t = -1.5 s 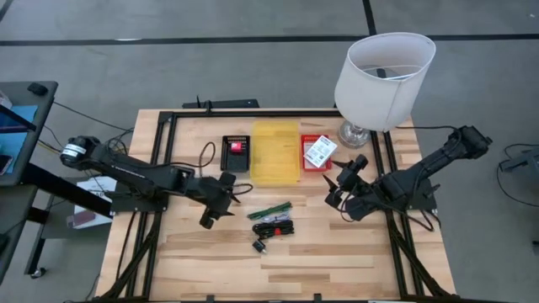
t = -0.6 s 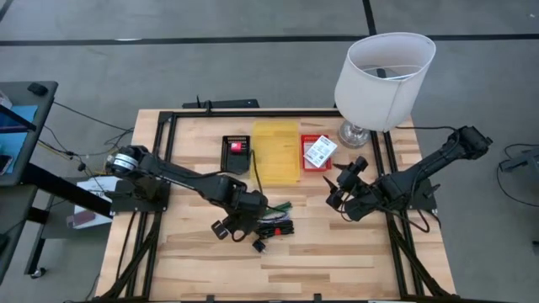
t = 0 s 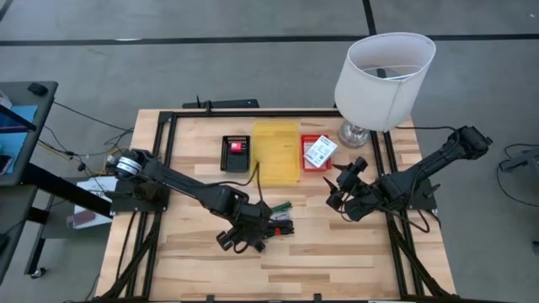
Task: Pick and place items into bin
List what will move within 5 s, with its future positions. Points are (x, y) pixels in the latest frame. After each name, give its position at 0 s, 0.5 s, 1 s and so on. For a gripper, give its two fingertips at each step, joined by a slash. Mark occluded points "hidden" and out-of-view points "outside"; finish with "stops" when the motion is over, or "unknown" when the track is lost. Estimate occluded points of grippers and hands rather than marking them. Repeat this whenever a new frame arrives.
robot's left gripper: (258, 232)/(248, 240) (263, 234)/(253, 243) (262, 230)/(253, 239) (261, 233)/(253, 242) (266, 237)/(258, 247) (267, 236)/(256, 249) (266, 241)/(255, 254) (264, 244)/(254, 256) (265, 242)/(255, 254) stops

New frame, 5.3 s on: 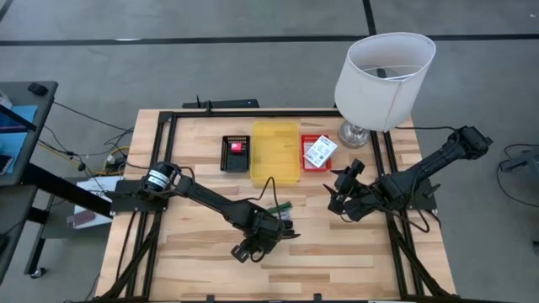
robot's left gripper: (262, 245)/(256, 251) (258, 245)/(253, 251) (248, 238)/(243, 244) (237, 225)/(232, 231) (236, 196)/(232, 203) (236, 161)/(233, 168) (235, 140)/(234, 147) (233, 148)/(232, 156) (235, 153)/(234, 161) stops

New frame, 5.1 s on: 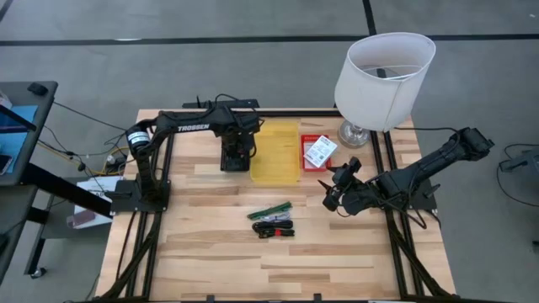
robot's left gripper: (233, 154)/(234, 162) (234, 150)/(234, 158) (233, 149)/(234, 160) (237, 151)/(240, 162) (232, 134)/(236, 148) (214, 144)/(217, 157) (213, 154)/(216, 166) stops
robot's right gripper: (318, 180)/(326, 169) (318, 180)/(326, 169) (318, 180)/(326, 168) (318, 180)/(326, 168) (310, 181)/(318, 170) (305, 176)/(312, 166) (300, 184)/(304, 172) (290, 213)/(292, 198) (284, 231)/(284, 216) (283, 239)/(281, 224) (279, 242)/(278, 230)

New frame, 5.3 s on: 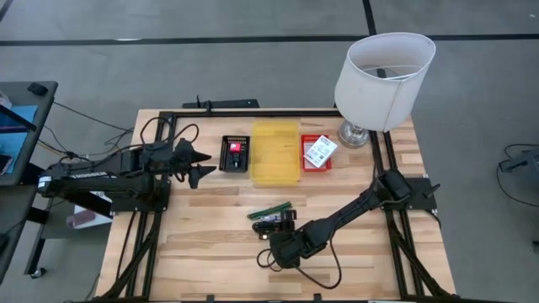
black cable with red tie: (276, 233) (274, 234) (272, 235) hidden hidden hidden hidden (271, 161) stops
robot's right gripper: (279, 241)/(279, 231) (279, 239)/(279, 231) (275, 237)/(275, 233) (269, 209)/(269, 205) (271, 164)/(272, 160) (274, 155)/(274, 150) (273, 156)/(275, 149) (273, 156)/(275, 149) (271, 166)/(272, 159) (269, 201)/(269, 194) (269, 221)/(270, 213)

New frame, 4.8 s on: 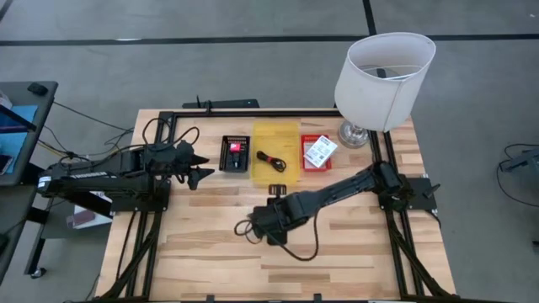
robot's right gripper: (269, 216)/(269, 208) (270, 226)/(271, 218) (275, 231)/(276, 224) (281, 231)/(282, 224) (281, 229)/(282, 222) (281, 230)/(281, 222) (284, 229)/(284, 223) (285, 231)/(285, 229) (282, 234)/(282, 233) (278, 204)/(278, 203) (277, 165)/(278, 164)

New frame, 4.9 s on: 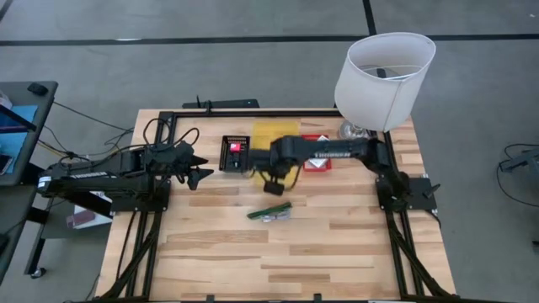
robot's right gripper: (276, 172)/(276, 170) (280, 152)/(281, 150) (275, 155)/(277, 153) (271, 179)/(273, 175) (266, 210)/(266, 206) (270, 224)/(271, 215) (271, 229)/(271, 220) (273, 226)/(273, 218) (264, 224)/(264, 216) (265, 221)/(265, 214) (266, 218)/(266, 213)

